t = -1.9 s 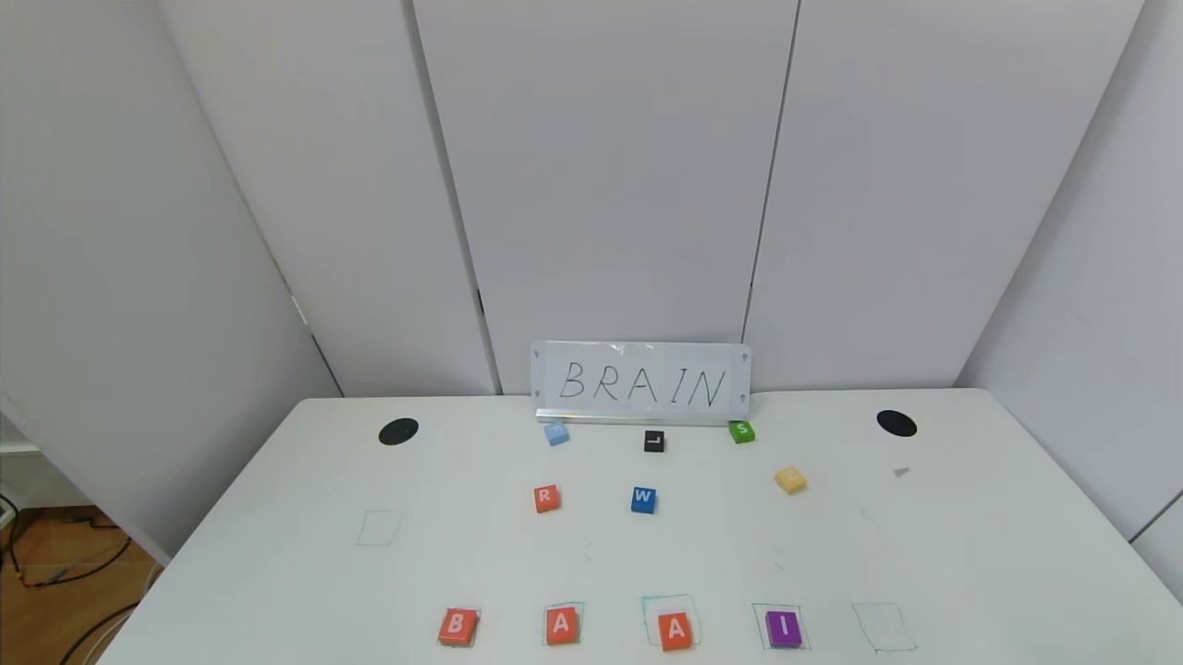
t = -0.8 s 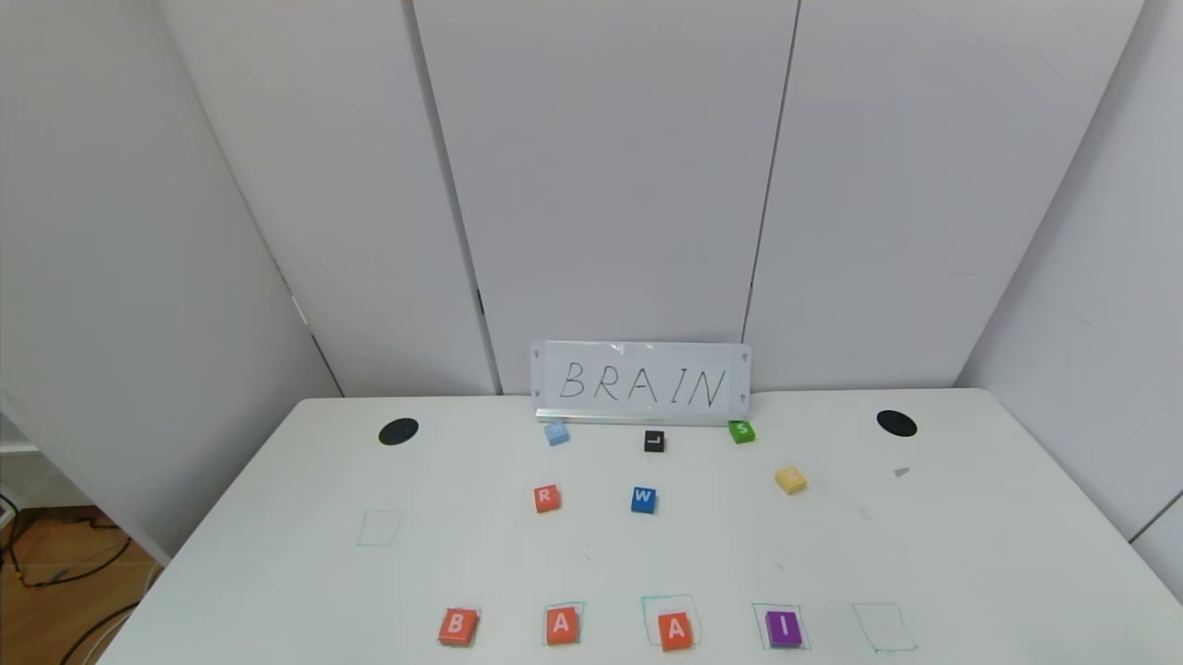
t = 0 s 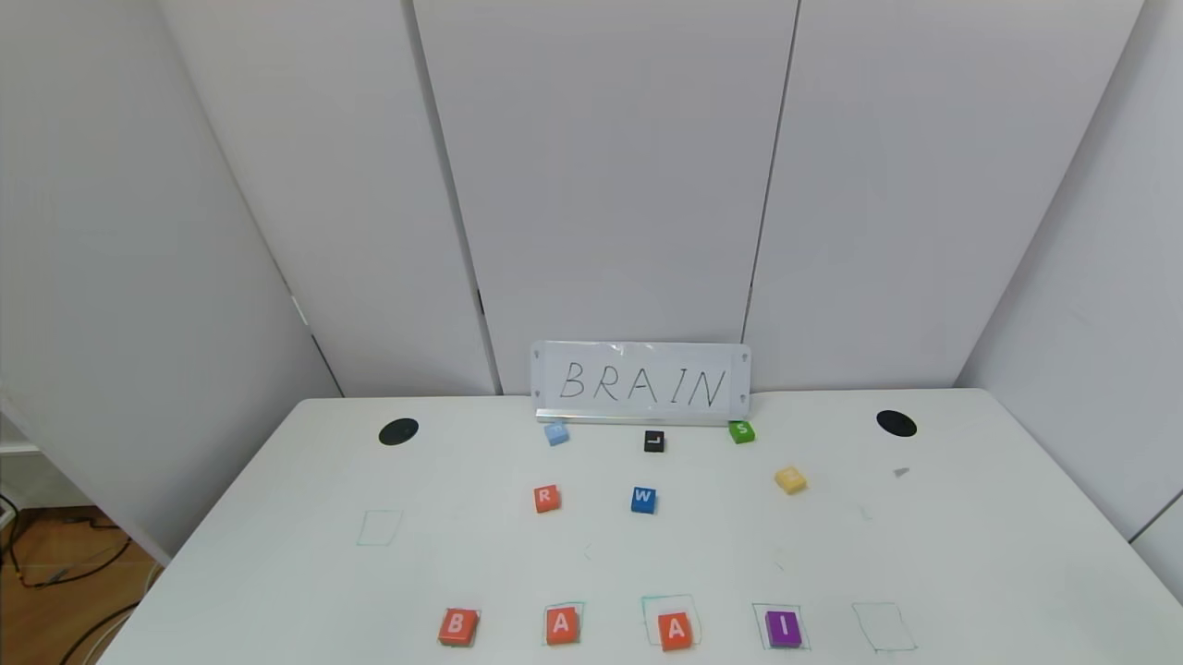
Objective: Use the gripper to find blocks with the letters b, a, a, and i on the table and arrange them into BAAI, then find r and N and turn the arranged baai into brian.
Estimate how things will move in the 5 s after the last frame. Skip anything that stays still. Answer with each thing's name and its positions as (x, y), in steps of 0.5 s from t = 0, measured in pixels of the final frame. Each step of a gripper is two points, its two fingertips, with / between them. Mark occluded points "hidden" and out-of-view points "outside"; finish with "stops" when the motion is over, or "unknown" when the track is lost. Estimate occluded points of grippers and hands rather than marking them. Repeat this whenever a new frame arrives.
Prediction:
robot's left gripper: outside outside (31, 309)/(180, 321) (220, 340)/(334, 350) (326, 413)/(425, 424) (407, 500)/(505, 498) (468, 565)/(563, 568) (499, 605)/(590, 614) (512, 623)/(602, 633) (515, 624)/(604, 631) (521, 629)/(594, 635)
robot's right gripper: outside outside (1181, 312)/outside (992, 327)/(1099, 341) (921, 356)/(1020, 376) (903, 368)/(998, 386) stops

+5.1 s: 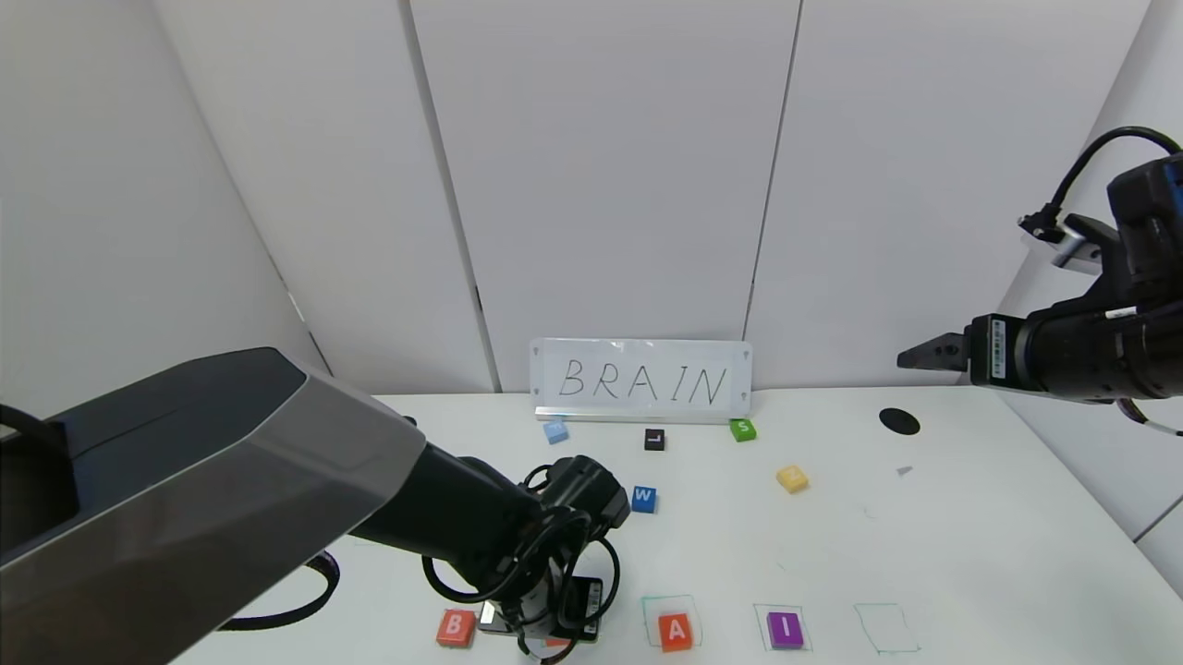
red letter A block: (562, 626) (558, 626) (556, 624) (483, 582) (410, 540) (321, 519) (311, 528) (338, 532) (357, 533) (366, 532) (371, 529)
robot's left gripper: (525, 630)/(590, 635) (547, 632)/(571, 634) (547, 629)/(571, 631) (528, 605)/(553, 607) (427, 538)/(453, 539) (281, 524)/(309, 522) (283, 533)/(308, 530) (323, 542)/(346, 541) (344, 539)/(365, 538) (356, 540)/(377, 540) (358, 533)/(378, 533)

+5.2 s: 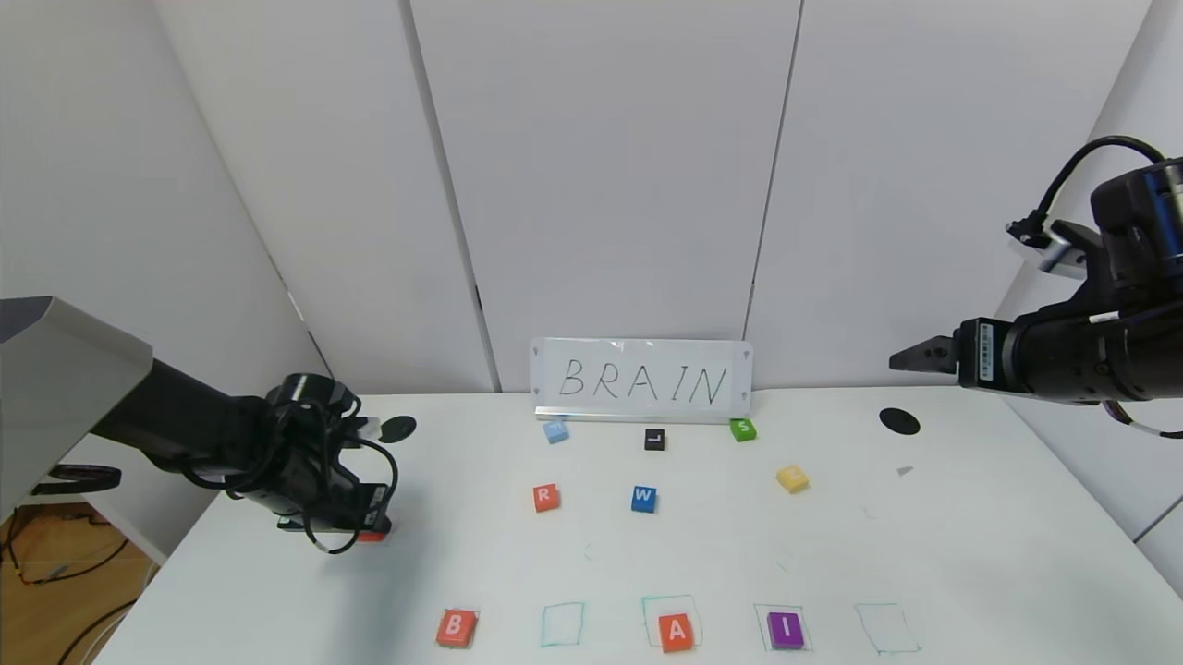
robot's left gripper: (358, 534)/(379, 534) (360, 535)/(381, 535) (350, 535)/(392, 534) (336, 531)/(399, 530) (318, 516)/(392, 515) (311, 482)/(396, 487) (368, 446)/(457, 446) (429, 438)/(513, 434) (475, 470)/(553, 463) (493, 494)/(566, 482) (498, 500)/(570, 489)

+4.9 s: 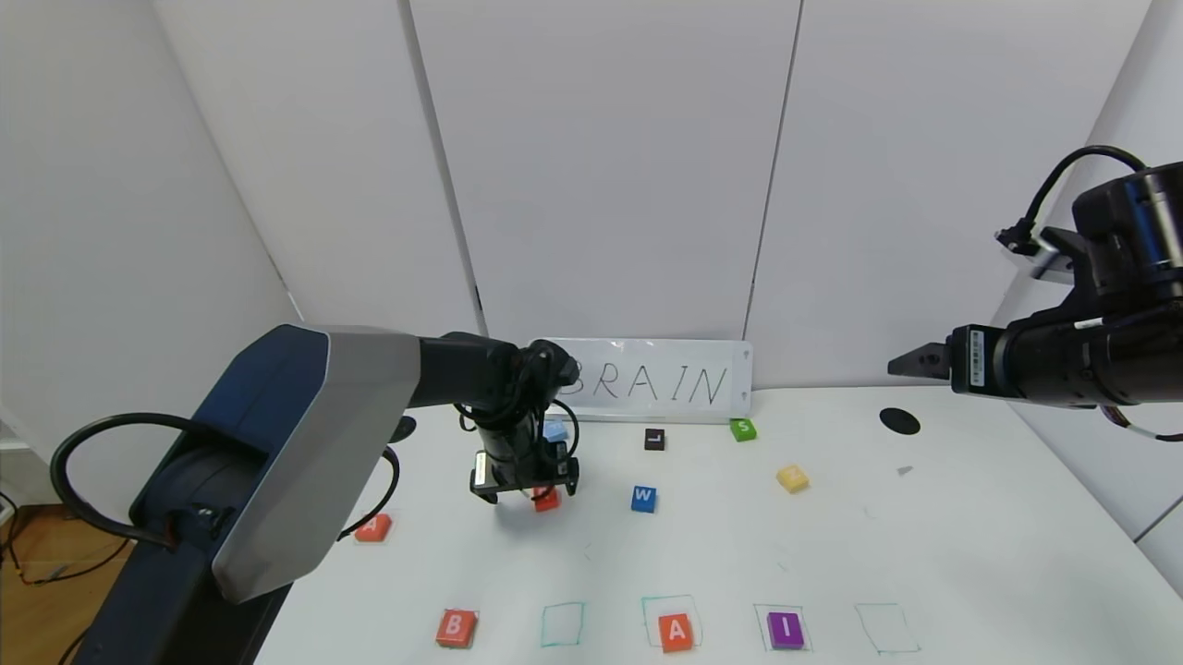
red letter R block: (547, 499) (547, 499) (546, 499) (544, 499) (537, 499) (535, 500) (532, 506) (529, 512) (532, 523) hidden hidden
robot's left gripper: (497, 501)/(569, 491) (503, 500)/(574, 491) (502, 504)/(574, 495) (514, 504)/(563, 498) (528, 501)/(548, 499) (527, 503)/(547, 500) (525, 498)/(546, 496) (516, 512)/(538, 511) (522, 544)/(545, 544) (530, 584)/(554, 586) (548, 612)/(573, 614)
robot's right gripper: (900, 375)/(999, 390) (901, 375)/(999, 390) (900, 375)/(998, 390) (933, 369)/(1034, 389) (900, 374)/(999, 390) stops

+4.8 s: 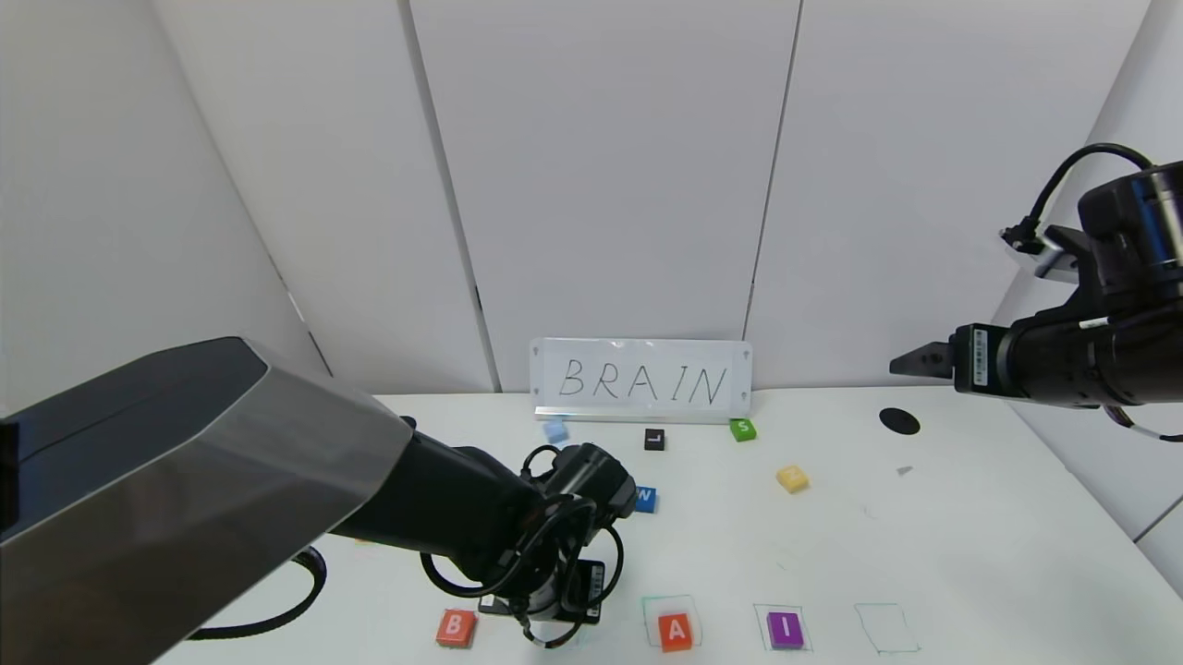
robot's left gripper: (542, 604)/(566, 606) (547, 623)/(572, 625) (550, 623)/(574, 625) (546, 628)/(571, 629) (547, 629)/(572, 630) (536, 626)/(588, 629) (522, 621)/(596, 626) (511, 582)/(597, 587) (474, 522)/(566, 533) (424, 457)/(521, 468) (378, 431)/(481, 442)
robot's right gripper: (901, 374)/(1000, 389) (901, 374)/(999, 390) (900, 375)/(999, 391) (900, 376)/(999, 391) (900, 376)/(999, 391) (900, 376)/(999, 391) (900, 376)/(999, 391) (900, 376)/(999, 391) (899, 377)/(997, 393) (893, 382)/(991, 397) (881, 393)/(976, 406)

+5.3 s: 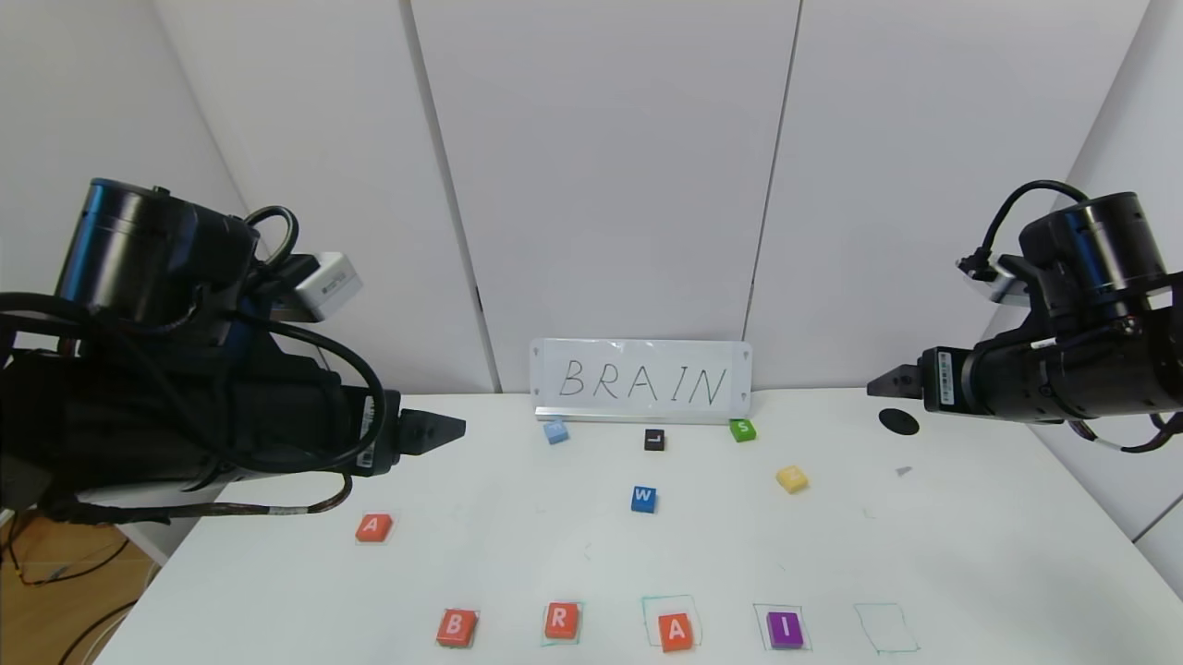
robot's left gripper: (352, 419)/(458, 429) (334, 409)/(442, 418) (318, 399)/(429, 407) (315, 399)/(426, 407) (316, 402)/(427, 411) stops
robot's right gripper: (877, 396)/(972, 409) (848, 393)/(940, 418) (832, 380)/(924, 420) (794, 386)/(876, 438) (772, 406)/(841, 454) (776, 437)/(841, 486) (778, 456)/(842, 504) (783, 468)/(847, 515) (782, 476)/(848, 524) (784, 482)/(851, 530) (795, 490)/(838, 522)

